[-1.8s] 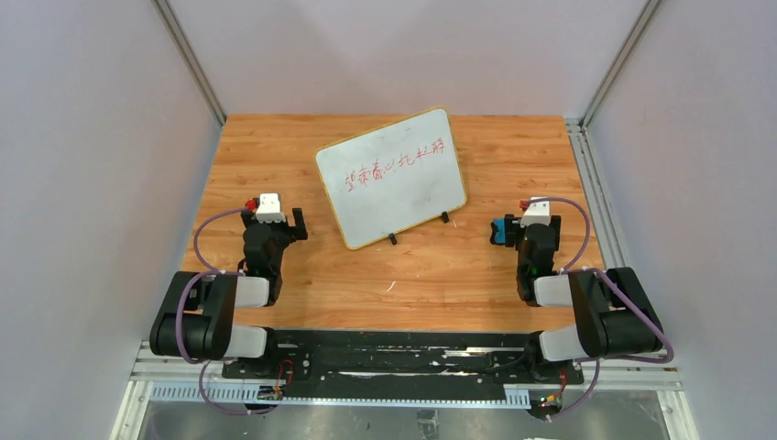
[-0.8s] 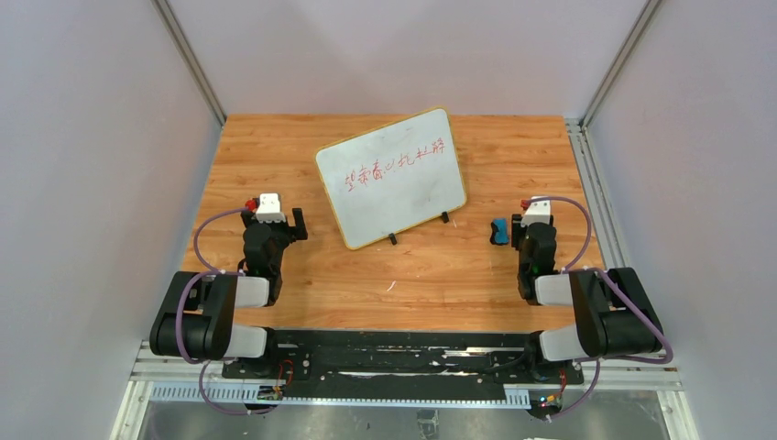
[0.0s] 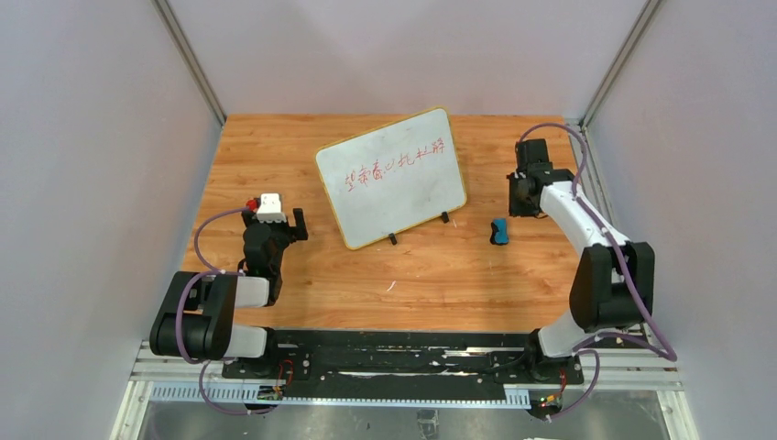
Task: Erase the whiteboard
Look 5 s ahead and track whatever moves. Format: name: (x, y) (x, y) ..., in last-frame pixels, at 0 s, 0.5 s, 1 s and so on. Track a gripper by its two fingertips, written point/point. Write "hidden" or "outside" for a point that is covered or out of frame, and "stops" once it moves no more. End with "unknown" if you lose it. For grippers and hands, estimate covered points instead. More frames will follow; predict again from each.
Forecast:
left gripper: (244, 209)/(297, 209) (243, 208)/(296, 208) (243, 208)/(296, 208) (243, 208)/(296, 208) (243, 208)/(296, 208) (243, 208)/(295, 208) (239, 192)/(292, 194) (276, 191)/(304, 203) (298, 186)/(311, 196) (311, 177)/(321, 186) (318, 171)/(326, 177)
right gripper: (511, 210)/(534, 214) (498, 221)/(519, 226) (493, 227)/(511, 226) (493, 231)/(510, 228) (493, 232)/(508, 231) (496, 232)/(509, 232) (500, 229)/(514, 230) (495, 232)/(508, 233) (483, 230)/(496, 231) stops

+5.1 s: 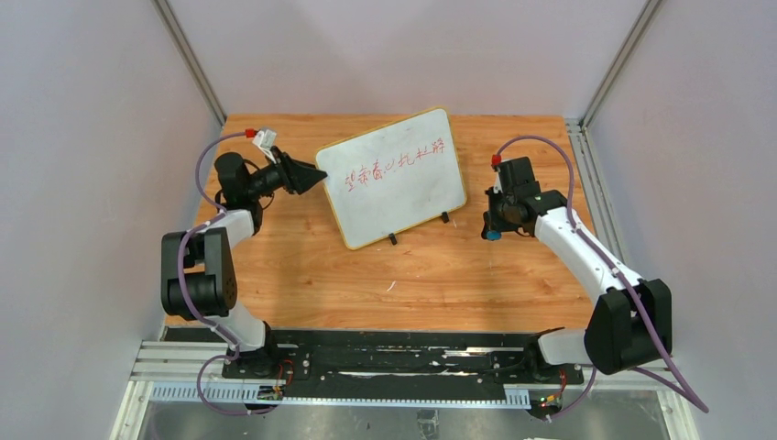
blue eraser: (490, 227) (492, 228) (492, 228) (476, 185) (458, 152) (437, 151) (440, 148) (448, 145) (438, 149) (428, 153) (444, 150)
right gripper: (484, 226)/(498, 227) (486, 227)/(499, 228) (486, 227)/(499, 228) (473, 182)/(482, 188) (456, 148)/(464, 156) (435, 148)/(443, 155) (437, 144)/(446, 151) (446, 141)/(454, 148) (435, 146)/(444, 153) (426, 149)/(434, 156) (442, 146)/(450, 153)

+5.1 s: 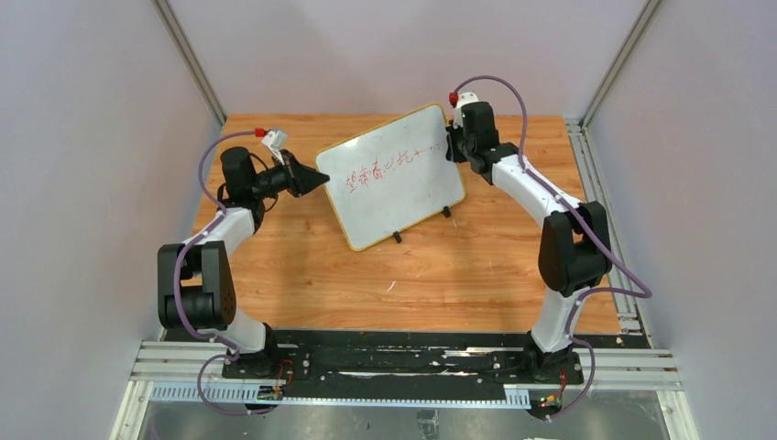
blue eraser: (450, 148) (440, 155) (436, 155) (446, 148) (433, 149) (412, 155) (421, 150) (411, 160) (402, 167) (414, 164) (405, 168)
right gripper: (448, 145)/(456, 152) (437, 151)/(446, 158) (433, 152)/(442, 159) (444, 144)/(452, 151) (431, 146)/(440, 153) (410, 152)/(418, 159) (419, 147)/(428, 154) (408, 156)/(417, 163) (399, 163)/(408, 171) (412, 161)/(420, 168) (402, 164)/(411, 172)

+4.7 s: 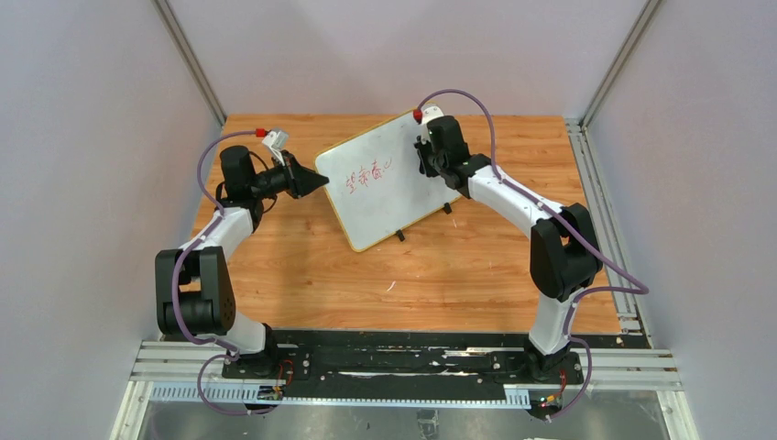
blue eraser: (424, 162) (387, 174) (396, 167) (408, 158) (393, 160) (374, 167) (396, 160) (389, 169) (374, 182) (391, 176) (389, 174)
right gripper: (421, 158)/(430, 165) (385, 170)/(394, 177) (393, 163)/(402, 171) (405, 154)/(414, 161) (390, 156)/(399, 164) (371, 163)/(380, 171) (393, 157)/(402, 164) (387, 165)/(396, 173) (372, 178)/(380, 185) (389, 172)/(397, 179) (387, 170)/(395, 178)

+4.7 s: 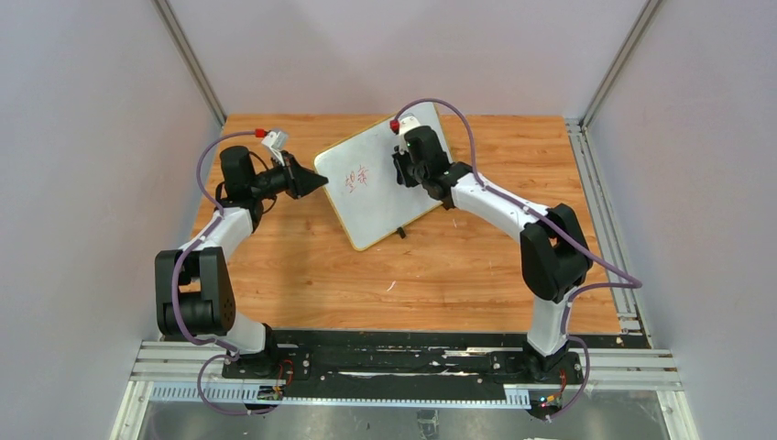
blue eraser: (401, 171) (379, 176) (357, 181) (368, 176) (384, 167) (354, 192) (360, 188) (384, 168) (366, 175) (347, 188) (362, 179)
right gripper: (398, 168)/(407, 175) (377, 173)/(385, 180) (355, 177)/(363, 185) (365, 172)/(374, 179) (381, 164)/(390, 171) (352, 188)/(360, 195) (358, 185)/(366, 192) (381, 164)/(390, 171) (363, 171)/(372, 178) (345, 184)/(353, 191) (359, 175)/(368, 182)

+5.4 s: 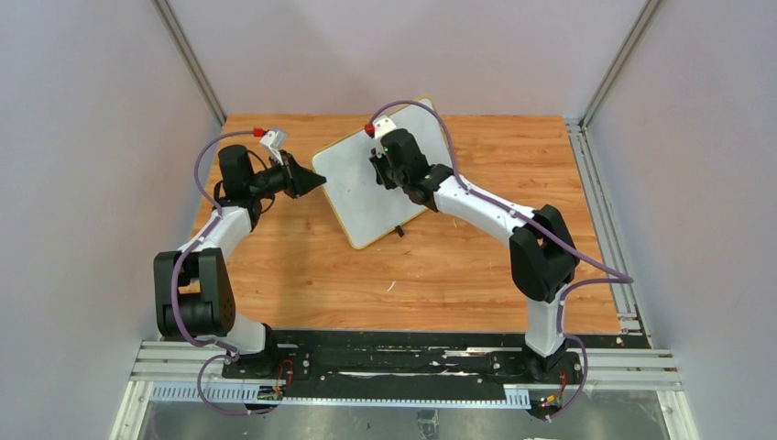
blue eraser: (379, 171) (354, 198) (363, 202) (383, 185) (360, 192) (365, 191) (385, 182) (354, 185) (342, 190) (380, 171) (436, 157)
right gripper: (376, 168)/(385, 175) (351, 194)/(360, 202) (360, 198)/(369, 205) (381, 181)/(389, 189) (358, 188)/(366, 195) (363, 187)/(371, 194) (383, 178)/(391, 185) (351, 181)/(360, 188) (339, 187)/(348, 194) (377, 167)/(386, 174) (433, 153)/(442, 160)

